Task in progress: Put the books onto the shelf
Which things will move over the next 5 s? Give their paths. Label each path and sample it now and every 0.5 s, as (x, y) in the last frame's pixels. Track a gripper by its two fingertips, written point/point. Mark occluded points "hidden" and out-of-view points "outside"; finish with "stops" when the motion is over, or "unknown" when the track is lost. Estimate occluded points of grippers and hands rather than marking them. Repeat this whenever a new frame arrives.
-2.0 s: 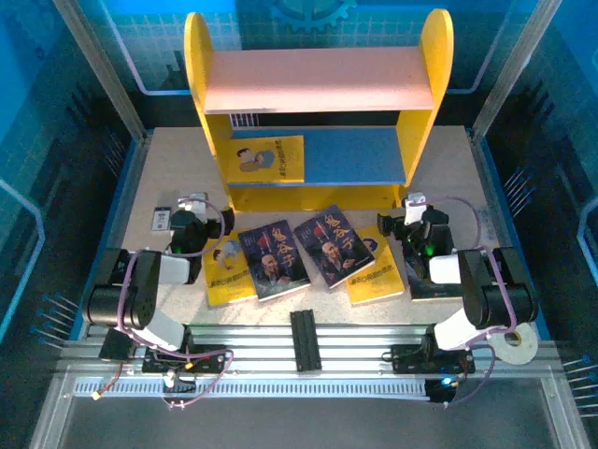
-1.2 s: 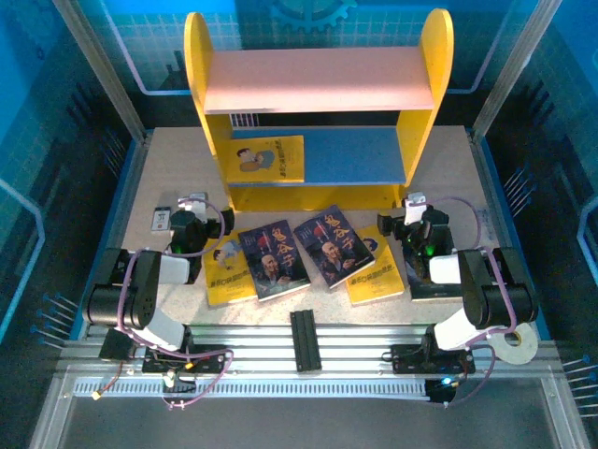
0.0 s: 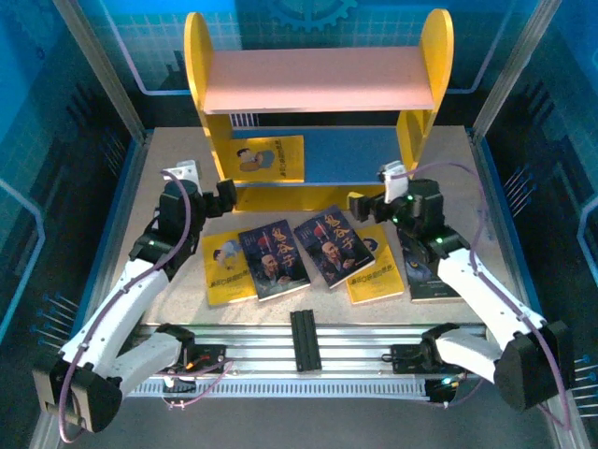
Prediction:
robot's left gripper: (189, 188)/(225, 182) (214, 236)/(245, 224) (228, 267)/(257, 252) (243, 277)/(270, 264) (249, 276)/(277, 264) (253, 274)/(280, 261) (257, 268)/(278, 258) (257, 271)/(277, 261) (257, 270)/(273, 263) (258, 268)/(266, 264) (261, 259)/(265, 257)
robot's right gripper: (353, 194)/(384, 181) (301, 233)/(315, 225) (289, 254)/(298, 249) (295, 256)/(303, 253) (296, 261)/(302, 258) (296, 261)/(302, 258) (296, 261)/(302, 258) (295, 262)/(302, 258) (290, 264)/(302, 258) (289, 265)/(302, 258) (280, 267)/(304, 256)

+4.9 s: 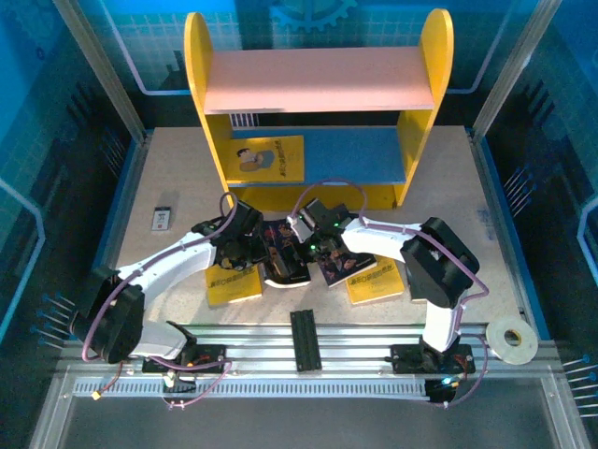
dark blue book with portrait: (281, 254) (282, 252) (282, 221) (287, 201) (290, 175) (293, 144) (289, 128) (285, 112) (280, 104) (281, 98) (279, 98)
robot's left gripper: (261, 259)/(266, 257) (262, 257)/(266, 255) (265, 230)/(268, 230) (266, 217)/(269, 217) (272, 187)/(274, 187) (271, 165)/(273, 165) (271, 160)/(273, 160) (267, 140)/(269, 140) (264, 137)/(266, 137) stops
robot's right gripper: (280, 267)/(304, 256) (283, 268)/(306, 256) (296, 232)/(317, 222) (302, 224)/(320, 218) (309, 220)/(325, 215) (311, 212)/(323, 207) (307, 207)/(315, 204) (295, 190)/(300, 187) (301, 171)/(305, 166) (296, 155)/(297, 153) (306, 143)/(304, 141)

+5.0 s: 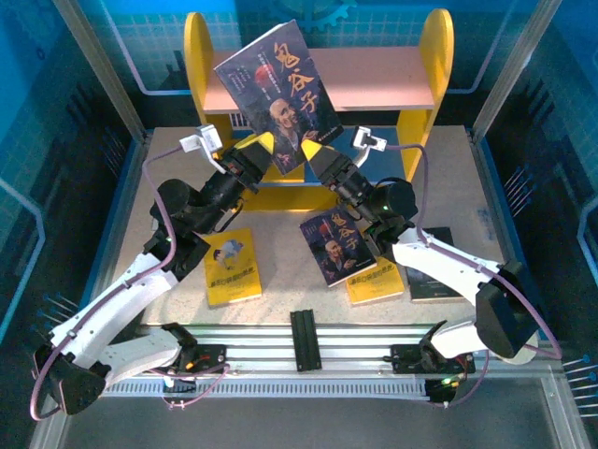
dark blue book with portrait: (279, 98) (278, 100) (302, 125) (311, 152) (306, 179) (307, 173) (307, 173) (302, 160) (304, 152) (304, 145) (298, 123)
robot's left gripper: (267, 134)/(269, 134) (262, 133)/(270, 134) (221, 124)/(248, 122) (231, 149)/(257, 149) (253, 168)/(273, 171) (263, 181)/(277, 184) (269, 180)/(271, 181) (270, 171)/(272, 172) (272, 166)/(274, 167) (269, 160)/(271, 161) (248, 145)/(263, 148)
robot's right gripper: (306, 143)/(304, 141) (306, 140)/(305, 140) (333, 156)/(334, 155) (346, 186)/(347, 185) (344, 193)/(345, 192) (342, 187)/(342, 187) (344, 186)/(344, 185) (347, 183)/(352, 179) (342, 186)/(348, 183) (341, 175)/(342, 174) (337, 155)/(339, 154)

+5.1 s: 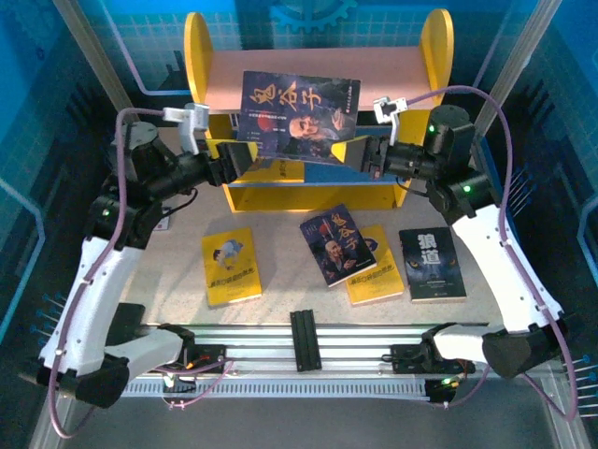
dark blue book with portrait: (297, 118) (285, 80) (271, 73) (261, 69) (258, 68) (254, 66) (257, 70) (260, 73) stops
robot's left gripper: (237, 143)/(255, 146) (188, 140)/(215, 137) (181, 120)/(207, 113) (181, 109)/(205, 102) (186, 104)/(210, 97) (191, 103)/(213, 97) (191, 103)/(213, 97) (191, 103)/(213, 97) (191, 111)/(212, 104) (215, 105)/(240, 101) (215, 106)/(247, 102)
robot's right gripper: (335, 148)/(337, 148) (322, 110)/(325, 109) (304, 89)/(306, 88) (294, 97)/(297, 97) (290, 93)/(292, 92) (287, 89)/(290, 89) (284, 85)/(293, 84) (291, 76)/(306, 74) (292, 76)/(309, 72) (300, 78)/(320, 71) (299, 89)/(321, 78)

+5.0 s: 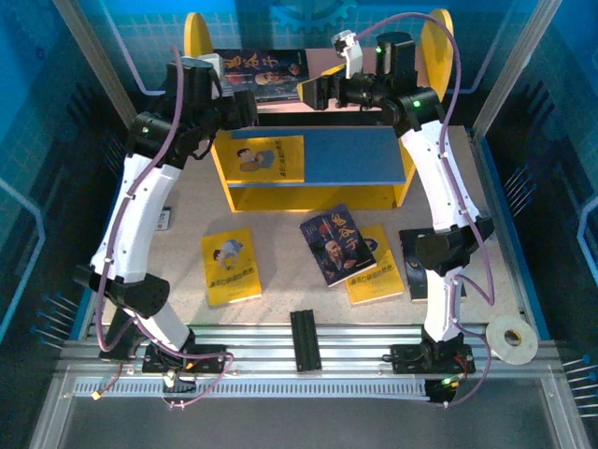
robot's left gripper: (215, 106)/(247, 102) (206, 105)/(243, 101) (207, 104)/(246, 100) (211, 100)/(250, 96) (212, 98)/(252, 93) stops
robot's right gripper: (299, 89)/(321, 79) (296, 94)/(317, 82) (295, 96)/(315, 83) (293, 97)/(313, 85) (294, 99)/(311, 87) (293, 102)/(307, 90) (293, 100)/(310, 88) (295, 101)/(316, 84) (295, 109)/(316, 84) (290, 115)/(312, 86) (290, 117)/(311, 88)

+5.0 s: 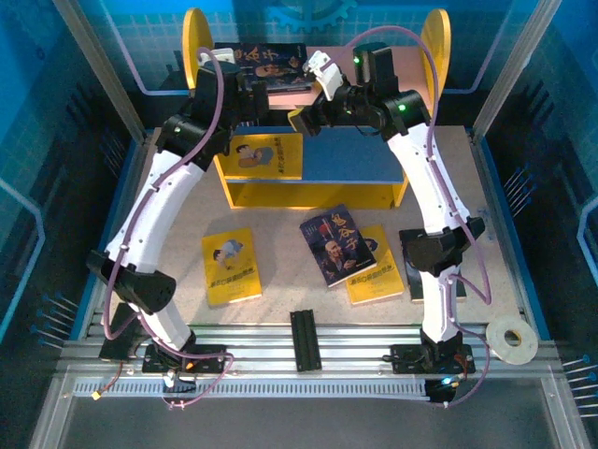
robot's left gripper: (213, 94)/(255, 89) (208, 94)/(251, 89) (207, 89)/(250, 84) (209, 86)/(251, 82) (223, 83)/(265, 81) (232, 78)/(274, 76) (228, 63)/(270, 63) (232, 71)/(272, 69) (249, 76)/(287, 71) (259, 80)/(293, 77) (260, 81)/(294, 79)
robot's right gripper: (290, 117)/(311, 88) (284, 125)/(303, 95) (289, 120)/(309, 92) (289, 119)/(310, 91) (296, 117)/(317, 89) (310, 98)/(332, 80) (309, 92)/(330, 77) (314, 99)/(335, 84) (313, 95)/(334, 82) stops

